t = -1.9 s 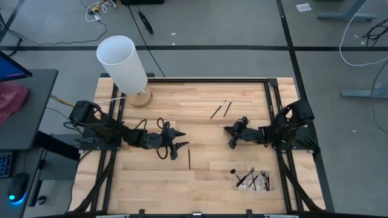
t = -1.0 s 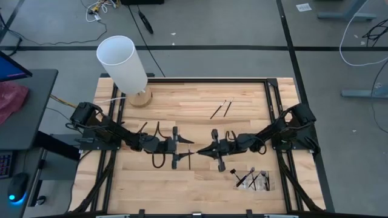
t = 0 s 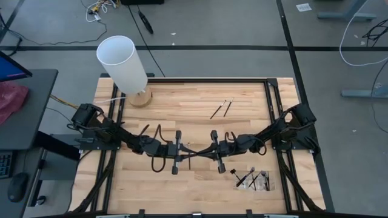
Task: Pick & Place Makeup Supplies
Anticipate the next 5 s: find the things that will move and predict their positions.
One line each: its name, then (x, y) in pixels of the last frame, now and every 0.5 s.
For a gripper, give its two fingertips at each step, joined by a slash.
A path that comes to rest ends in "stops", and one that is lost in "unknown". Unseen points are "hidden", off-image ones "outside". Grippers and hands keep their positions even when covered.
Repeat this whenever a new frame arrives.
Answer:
slim black makeup brush: (202, 154) (202, 153) (202, 144) (202, 144) (208, 141) (227, 152) (255, 180) (255, 180) (247, 179) stops
robot's left gripper: (198, 153)/(197, 155) (197, 153)/(197, 153) (198, 141)/(198, 142) (198, 141)/(198, 143) (199, 140)/(199, 147) (195, 138)/(196, 148) stops
robot's right gripper: (198, 155)/(198, 154) (202, 154)/(202, 148) (200, 146)/(201, 139) (197, 143)/(198, 141) (201, 140)/(201, 140) (221, 147)/(221, 147) (253, 175)/(253, 175) (255, 178)/(255, 177) (245, 177)/(245, 177) stops

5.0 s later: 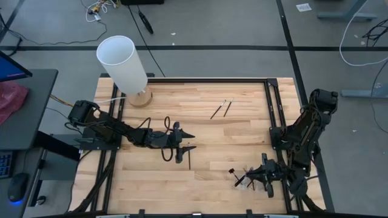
robot's left gripper: (195, 137)/(196, 147) (195, 137)/(196, 147) (195, 137)/(196, 147) (195, 137)/(196, 147) (195, 136)/(196, 146) (194, 133)/(197, 142) (202, 111)/(206, 118) (216, 104)/(221, 110) (216, 104)/(221, 110) (218, 111)/(218, 112) (215, 113)/(215, 113)
robot's right gripper: (246, 176)/(246, 176) (247, 176)/(247, 176) (246, 176)/(246, 174) (246, 176)/(246, 173) (249, 173)/(248, 170) (227, 142)/(228, 138) (221, 132)/(225, 123) (227, 147)/(228, 138) (227, 148)/(228, 140) (228, 150)/(229, 141) (230, 155)/(230, 146)

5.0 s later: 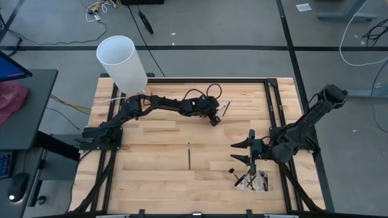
black brush with silver ferrule: (216, 111) (198, 119) (198, 119) (198, 119) (198, 119) (201, 124) (205, 129) (208, 135) (208, 139) (208, 140) (212, 140)
robot's left gripper: (215, 113)/(215, 113) (204, 117)/(204, 117) (199, 117)/(201, 120) (200, 118)/(202, 121) (200, 121)/(201, 121) (202, 121)/(202, 121) (209, 119)/(209, 120) (214, 134)/(214, 135) (214, 139)/(214, 140) stops
robot's right gripper: (230, 155)/(230, 146) (231, 154)/(232, 145) (230, 150)/(231, 142) (229, 149)/(231, 141) (229, 149)/(231, 141) (229, 149)/(231, 141) (227, 144)/(229, 138) (221, 144)/(221, 136) (214, 146)/(216, 137) (215, 142)/(216, 139) (217, 139)/(217, 139)

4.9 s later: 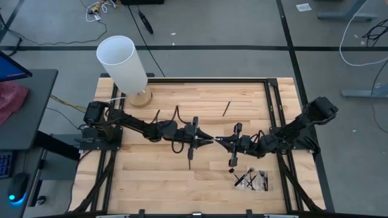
black brush with silver ferrule: (209, 140) (222, 142) (236, 176) (241, 180) stops
robot's left gripper: (214, 139)/(213, 142) (201, 123)/(203, 132) (196, 125)/(198, 133) (196, 125)/(198, 133) (196, 125)/(198, 133) (196, 125)/(198, 133) (196, 125)/(198, 133) (196, 125)/(198, 133) (188, 126)/(192, 133) (181, 145)/(185, 150) (179, 149)/(185, 154)
robot's right gripper: (216, 140)/(216, 140) (230, 142)/(230, 142) (239, 172)/(239, 171) (247, 175)/(247, 175) (246, 169)/(246, 168) (242, 173)/(242, 172) (240, 172)/(242, 170) (240, 167)/(243, 160) (228, 141)/(232, 134) (216, 135)/(220, 128) (214, 148)/(215, 140)

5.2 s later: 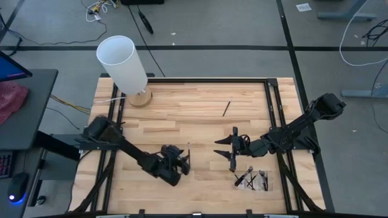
long thin makeup brush: (189, 156) (186, 155) (182, 155) (179, 154) (179, 154) (178, 153) (184, 152) (191, 150) (195, 151) (196, 152) (201, 151)
robot's left gripper: (183, 150)/(189, 154) (184, 146)/(190, 151) (178, 150)/(183, 154) (178, 151)/(181, 157) (181, 151)/(182, 155) (180, 152)/(180, 153) (187, 152)/(188, 152) (198, 146)/(198, 146) (202, 150)/(202, 151) stops
robot's right gripper: (214, 151)/(214, 143) (213, 151)/(214, 143) (214, 151)/(215, 143) (214, 151)/(215, 143) (214, 151)/(215, 143) (214, 154)/(215, 146) (215, 155)/(215, 147) (210, 155)/(211, 147) (206, 155)/(205, 146) (205, 153)/(205, 149) (205, 151)/(205, 151)

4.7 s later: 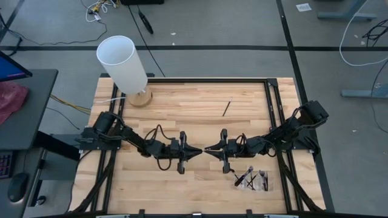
long thin makeup brush: (196, 152) (205, 150) (219, 147) (244, 156) (266, 172) (280, 179) (282, 179) (274, 177) (271, 178) (270, 180) (269, 181)
robot's left gripper: (202, 150)/(202, 151) (203, 148)/(203, 152) (200, 143)/(202, 153) (197, 146)/(199, 155) stops
robot's right gripper: (205, 152)/(205, 150) (205, 150)/(205, 149) (222, 145)/(222, 145) (246, 153)/(246, 153) (268, 169)/(268, 169) (281, 175)/(281, 175) (283, 174)/(283, 174) (275, 170)/(275, 170) (273, 173)/(273, 173) (271, 174)/(271, 174) (269, 175)/(270, 174)

